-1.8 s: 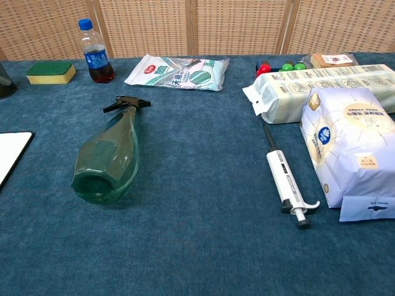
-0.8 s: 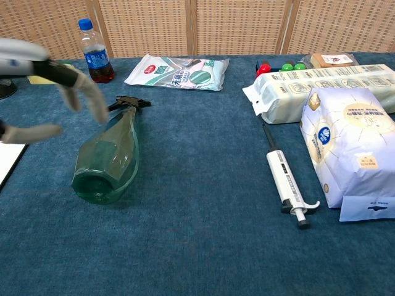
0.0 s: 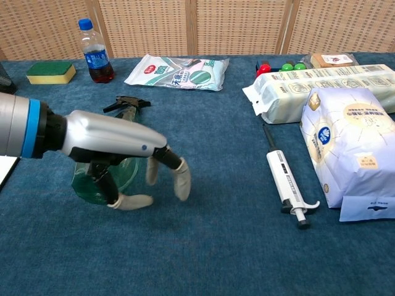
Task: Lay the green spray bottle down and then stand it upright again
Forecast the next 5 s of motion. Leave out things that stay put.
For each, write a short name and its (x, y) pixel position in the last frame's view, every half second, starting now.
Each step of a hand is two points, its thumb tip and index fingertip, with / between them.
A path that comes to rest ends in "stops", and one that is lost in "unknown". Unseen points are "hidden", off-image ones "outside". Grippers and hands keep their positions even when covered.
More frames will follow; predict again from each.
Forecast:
green spray bottle: (109, 154) (88, 141) (72, 130) (70, 130) (70, 130) (70, 130) (70, 130) (69, 132) (66, 134) (62, 134) (70, 121)
robot hand: (152, 200)/(183, 198) (93, 191)/(122, 191) (67, 161)/(99, 158) (71, 108)/(105, 106) (59, 69)/(75, 60) (52, 61)/(58, 54) (70, 78)/(71, 72) (88, 106)/(84, 95) (85, 122)/(84, 108) (74, 132)/(81, 113) (70, 124)/(88, 101)

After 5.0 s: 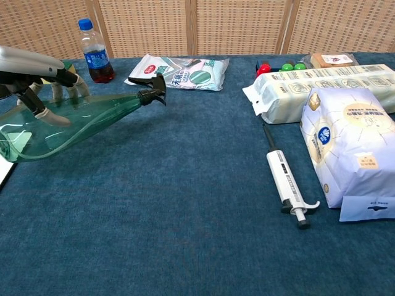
green spray bottle: (70, 121) (67, 135) (61, 149) (60, 148) (60, 147) (60, 147) (60, 147) (60, 147) (60, 143) (59, 132) (63, 100)
robot hand: (70, 124)/(88, 101) (48, 141)/(81, 117) (29, 148)/(75, 124) (37, 112)/(83, 83) (66, 118)/(92, 92) (88, 147)/(107, 124) (93, 161)/(112, 136) (92, 165)/(110, 140) (78, 163)/(103, 145) (77, 145)/(101, 127) (74, 91)/(86, 66)

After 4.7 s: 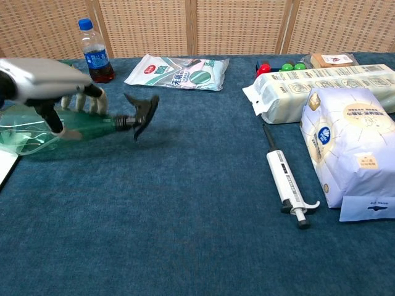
green spray bottle: (59, 126) (65, 82) (58, 75) (72, 90) (83, 101) (83, 105) (80, 107) (78, 107) (82, 106) stops
robot hand: (81, 136)/(102, 116) (70, 62)/(75, 32) (34, 41)/(34, 10) (43, 59)/(38, 22) (55, 75)/(49, 34) (54, 83)/(47, 39) (51, 87)/(42, 43) (41, 72)/(41, 46) (24, 62)/(36, 47) outside outside

